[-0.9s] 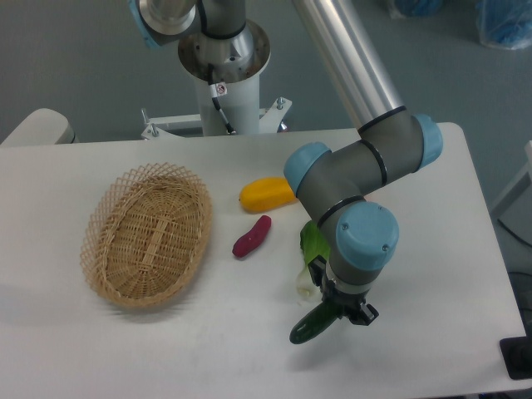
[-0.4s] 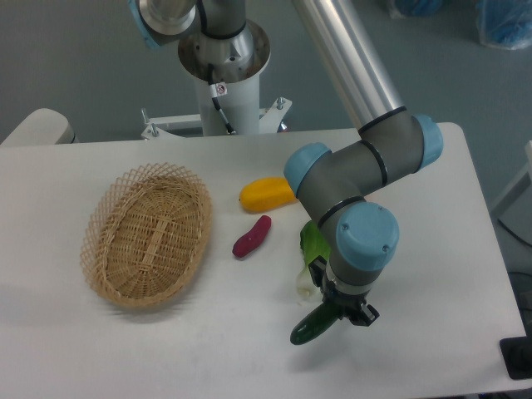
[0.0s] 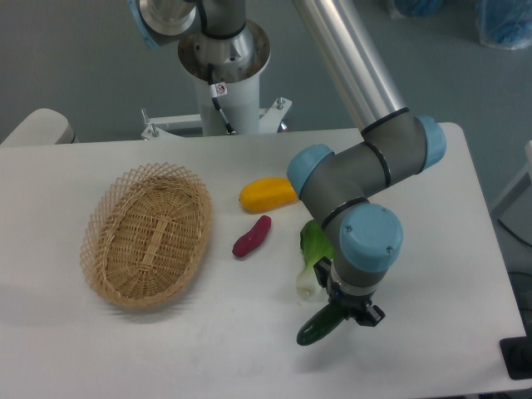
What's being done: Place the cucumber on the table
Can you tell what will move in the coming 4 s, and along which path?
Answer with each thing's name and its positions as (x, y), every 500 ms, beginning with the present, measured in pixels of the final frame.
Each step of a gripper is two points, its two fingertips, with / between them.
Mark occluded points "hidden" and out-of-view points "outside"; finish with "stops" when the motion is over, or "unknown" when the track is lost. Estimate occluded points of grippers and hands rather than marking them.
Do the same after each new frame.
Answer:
dark green cucumber: (329, 318) (367, 303) (384, 285) (375, 271) (371, 264) stops
gripper: (344, 313)/(337, 305) (381, 296)/(373, 290) (401, 276)/(394, 271) (383, 267)/(375, 262) (382, 260)/(369, 252) (405, 263)/(366, 241) (424, 274)/(380, 251) (412, 307)/(370, 276) (400, 326)/(362, 290)

